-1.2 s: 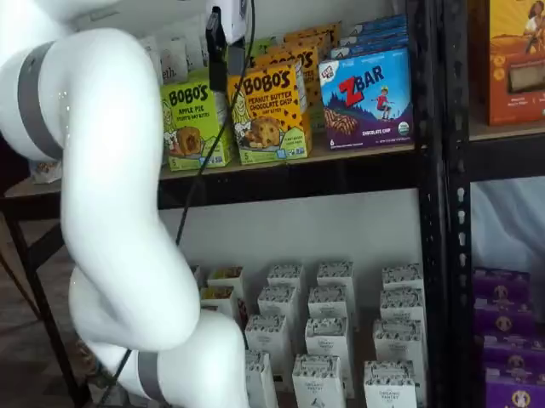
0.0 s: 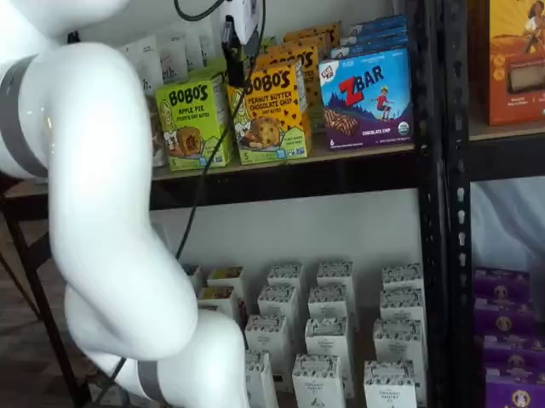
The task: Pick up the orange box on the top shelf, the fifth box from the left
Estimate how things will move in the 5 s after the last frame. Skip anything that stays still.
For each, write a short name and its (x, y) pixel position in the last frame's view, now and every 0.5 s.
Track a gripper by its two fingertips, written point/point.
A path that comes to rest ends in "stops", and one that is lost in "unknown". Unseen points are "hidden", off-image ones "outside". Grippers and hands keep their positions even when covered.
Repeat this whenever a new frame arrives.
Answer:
gripper: (239, 83)/(253, 54) (256, 81)/(268, 53) (265, 87)/(275, 61) (265, 90)/(276, 69) (265, 92)/(275, 71) (265, 96)/(275, 75) (266, 98)/(276, 77) (267, 96)/(275, 80) (268, 96)/(275, 82) stops

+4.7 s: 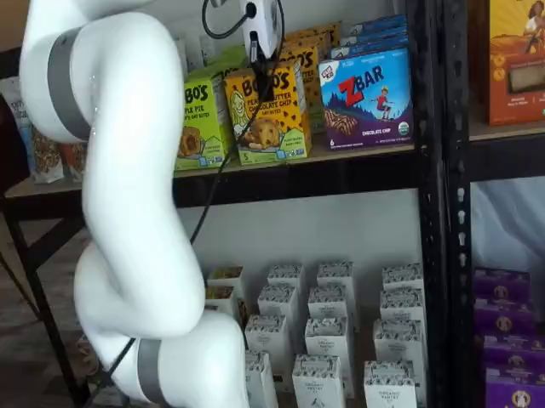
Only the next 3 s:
orange Bobo's peanut butter chocolate chip box: (268, 113) (268, 113) (267, 110) (265, 105) (257, 109) (248, 115) (238, 121)
gripper: (269, 95)/(275, 82) (270, 94)/(273, 86) (269, 91)/(272, 84) (266, 84)/(269, 77) (259, 81)/(262, 74) (246, 87)/(250, 81) (236, 97)/(241, 92)

